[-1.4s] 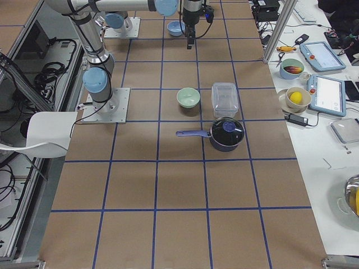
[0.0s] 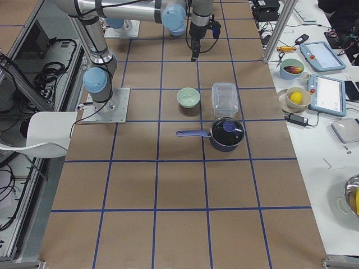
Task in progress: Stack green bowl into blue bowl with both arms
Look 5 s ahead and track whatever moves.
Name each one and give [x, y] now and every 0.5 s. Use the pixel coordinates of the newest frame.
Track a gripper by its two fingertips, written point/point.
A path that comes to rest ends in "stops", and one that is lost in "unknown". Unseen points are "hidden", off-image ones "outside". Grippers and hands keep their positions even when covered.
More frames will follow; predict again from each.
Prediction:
green bowl: [188, 98] [188, 98] [188, 98] [188, 98] [188, 98] [191, 97] [196, 87] [202, 76] [202, 66] [197, 56] [194, 50]
blue bowl: [176, 28] [178, 28] [179, 28] [182, 30] [192, 41] [194, 54] hidden hidden hidden hidden [195, 57]
left gripper: [194, 62]/[194, 59] [193, 80]/[193, 77] [192, 98]/[192, 94] [191, 113]/[191, 109] [191, 110]/[192, 107] [193, 108]/[194, 106] [198, 98]/[199, 96] [204, 87]/[205, 85] [204, 76]/[204, 74] [199, 64]/[200, 62] [196, 56]/[197, 54]
right gripper: outside outside outside [184, 32]/[184, 35] [195, 43]/[195, 45] [198, 55]/[199, 57] [201, 47]/[202, 49] [204, 35]/[205, 37] outside outside outside

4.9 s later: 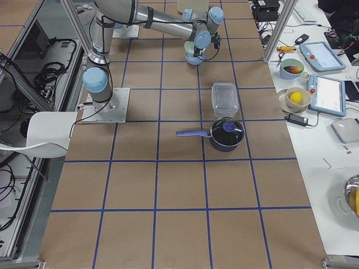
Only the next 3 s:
left gripper: [196, 55]/[196, 54] [197, 58]/[197, 56] [198, 60]/[198, 58] [197, 60]/[197, 58] [194, 59]/[194, 57] [189, 55]/[189, 52] [186, 52]/[186, 49]

